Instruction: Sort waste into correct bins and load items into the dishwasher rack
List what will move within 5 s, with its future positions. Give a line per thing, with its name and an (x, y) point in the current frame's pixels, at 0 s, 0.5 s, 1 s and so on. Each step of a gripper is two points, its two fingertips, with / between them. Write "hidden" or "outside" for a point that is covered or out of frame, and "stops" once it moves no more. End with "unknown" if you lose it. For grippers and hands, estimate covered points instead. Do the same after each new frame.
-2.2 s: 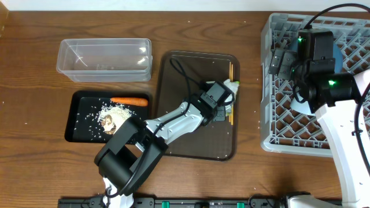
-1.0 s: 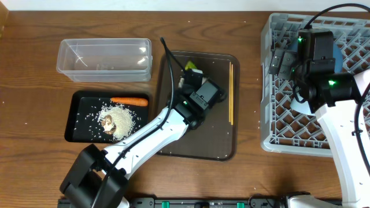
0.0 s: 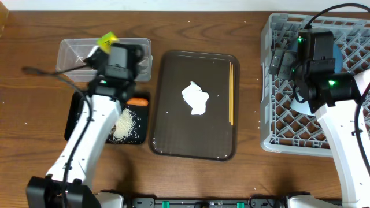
yellow-green foil wrapper: (106, 49) (114, 55) (122, 62) (131, 68) hidden hidden (131, 68) stops
crumpled white napkin: (195, 98) (195, 98) (195, 98) (195, 98) (195, 98) (195, 98) (195, 96) (195, 87) (195, 80) hidden hidden
robot's left gripper: (123, 68)/(123, 68) (125, 61)/(125, 60) (123, 69)/(124, 53) (118, 69)/(127, 45) (173, 73)/(200, 68) (186, 92)/(211, 97) (189, 97)/(212, 106) (197, 99)/(201, 101) (189, 75)/(190, 75) (107, 46)/(107, 46) (91, 58)/(108, 41)

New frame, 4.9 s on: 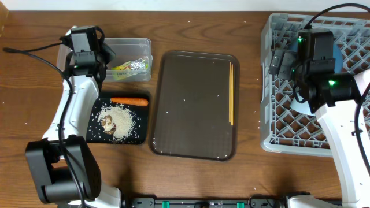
robot's left gripper: (94, 55)/(104, 46) (89, 59)/(109, 40) (68, 92)/(90, 67) (58, 108)/(77, 79) stops
robot's right gripper: (277, 57)/(311, 63) (277, 57)/(311, 63) (277, 57)/(311, 63) (261, 59)/(292, 65) (209, 76)/(232, 76) (211, 90)/(234, 92) (211, 91)/(233, 93) (206, 93)/(229, 95) (206, 92)/(229, 94) stops

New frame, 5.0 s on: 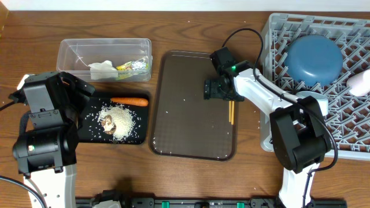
wooden chopstick: (230, 92) (229, 92) (224, 91) (221, 88) (227, 72) (276, 49) (287, 44) (282, 50) (277, 58) stops
robot's right gripper: (208, 94)/(232, 96) (208, 96)/(230, 97) (215, 95)/(225, 96) (220, 97)/(220, 97) (224, 80)/(224, 80) (283, 51)/(283, 51) (287, 50)/(287, 50) (277, 51)/(293, 52) (246, 54)/(263, 54) (207, 82)/(226, 81) (216, 90)/(234, 90)

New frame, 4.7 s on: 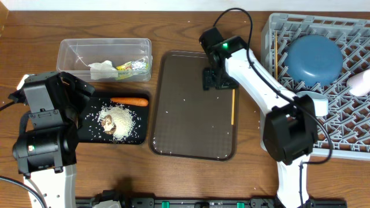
wooden chopstick: (234, 94) (234, 94) (233, 94) (228, 94) (223, 94) (227, 85) (240, 63) (276, 47) (286, 51) (276, 60) (276, 60)
robot's right gripper: (209, 87)/(227, 87) (218, 90)/(235, 90) (218, 97)/(235, 98) (215, 98)/(232, 99) (220, 98)/(226, 98) (220, 97)/(220, 97) (239, 68)/(239, 68) (278, 51)/(278, 51) (283, 50)/(296, 53) (276, 52)/(294, 55) (279, 63)/(303, 67)

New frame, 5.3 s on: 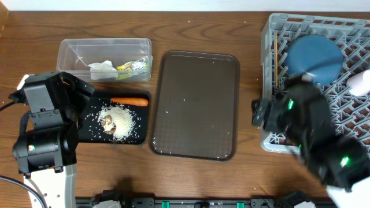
robot's left gripper: (59, 108)/(79, 79) (60, 108)/(79, 79) (60, 108)/(79, 79) (59, 108)/(79, 79) (60, 108)/(79, 79) (59, 108)/(79, 79) (60, 108)/(79, 79) (60, 108)/(79, 79) (60, 108)/(79, 79) (65, 119)/(86, 92) (90, 118)/(117, 107)
robot's right gripper: (254, 104)/(287, 108) (251, 116)/(281, 121) (252, 129)/(282, 134) (248, 106)/(278, 106) (259, 112)/(288, 109) (271, 115)/(301, 116) (275, 116)/(305, 118) stops

